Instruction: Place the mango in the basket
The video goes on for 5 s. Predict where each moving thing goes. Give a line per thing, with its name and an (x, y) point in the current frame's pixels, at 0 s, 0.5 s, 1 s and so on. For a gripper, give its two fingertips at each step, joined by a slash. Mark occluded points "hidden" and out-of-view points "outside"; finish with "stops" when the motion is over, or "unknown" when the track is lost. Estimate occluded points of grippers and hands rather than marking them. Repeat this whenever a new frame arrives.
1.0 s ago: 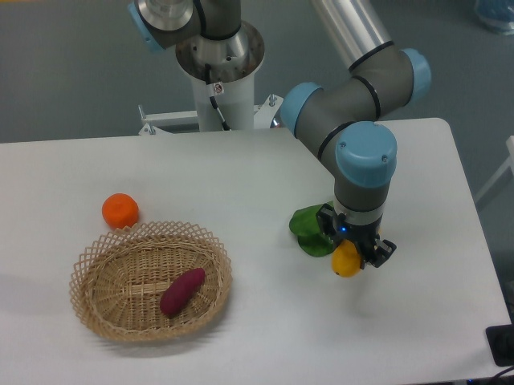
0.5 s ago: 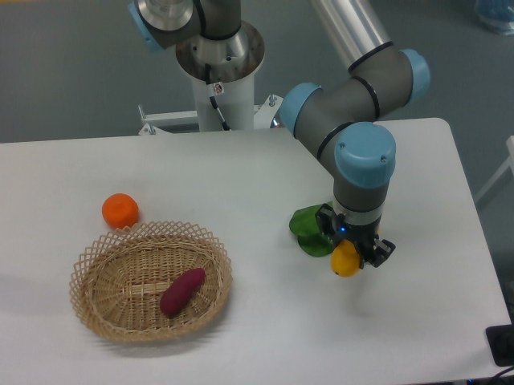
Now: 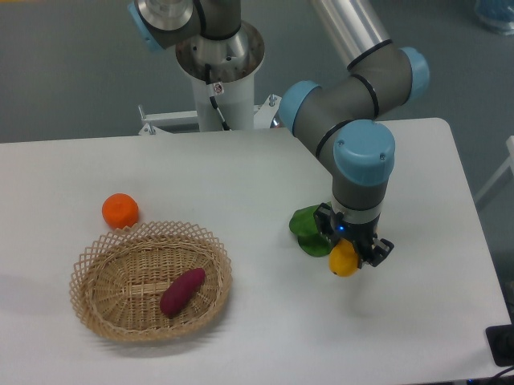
yellow mango: (354, 249) (342, 251) (319, 256) (266, 261) (201, 264) (153, 267) (135, 274) (133, 281) stops
gripper: (358, 262)/(337, 248) (350, 264)/(329, 250) (327, 270)/(307, 256) (274, 280)/(255, 265) (198, 277)/(182, 262) (143, 280)/(131, 263) (132, 289)/(116, 267) (134, 299)/(108, 270) (209, 302)/(176, 275) (301, 277)/(264, 249) (359, 268)/(322, 238)

